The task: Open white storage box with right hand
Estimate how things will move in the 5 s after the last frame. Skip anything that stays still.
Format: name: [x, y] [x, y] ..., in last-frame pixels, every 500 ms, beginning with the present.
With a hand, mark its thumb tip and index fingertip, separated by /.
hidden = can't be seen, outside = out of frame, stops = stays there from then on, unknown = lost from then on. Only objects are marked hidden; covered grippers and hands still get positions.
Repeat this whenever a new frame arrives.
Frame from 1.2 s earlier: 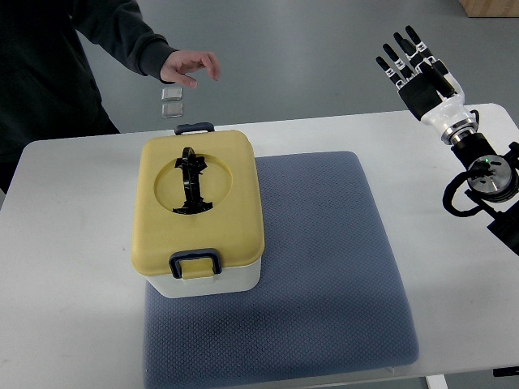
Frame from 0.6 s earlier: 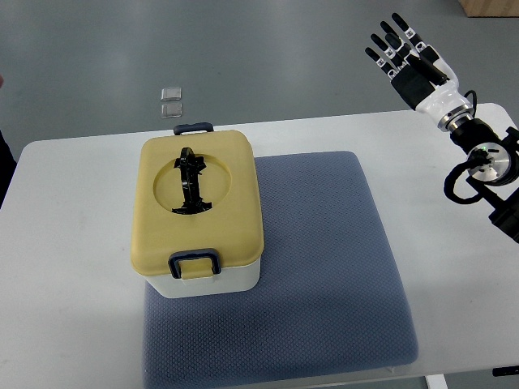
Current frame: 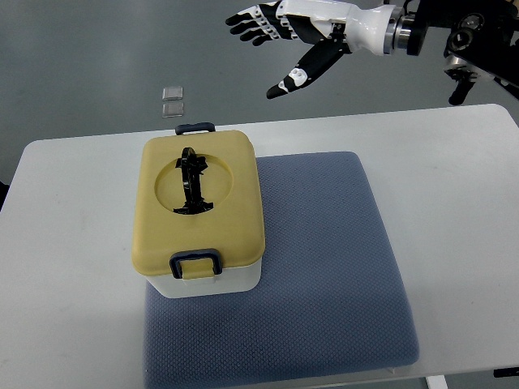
yellow lid with black handle: [198, 201] [198, 201] [198, 201] [198, 201] [198, 201] [188, 178] [253, 139] [337, 146] [350, 192] [335, 226] [333, 241]
white and black robot hand: [268, 96]/[227, 22] [226, 172]/[154, 118] [210, 177]/[143, 124] [191, 184]/[127, 130] [171, 175]/[138, 153] [161, 137]/[147, 137] [233, 90]/[221, 94] [322, 100]/[310, 103] [339, 150]/[327, 152] [328, 195]/[305, 172] [338, 220]/[300, 164]

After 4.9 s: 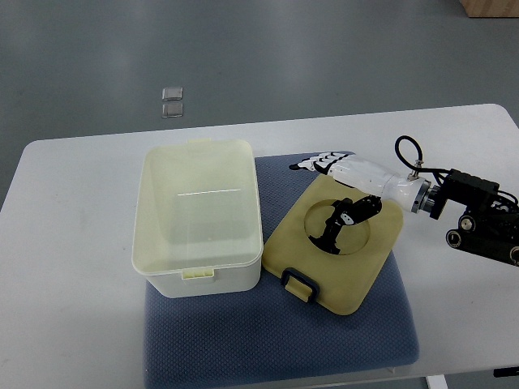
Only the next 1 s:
white and black robot hand: [329, 224]/[290, 167] [375, 203]/[336, 150] [356, 57]/[373, 0]

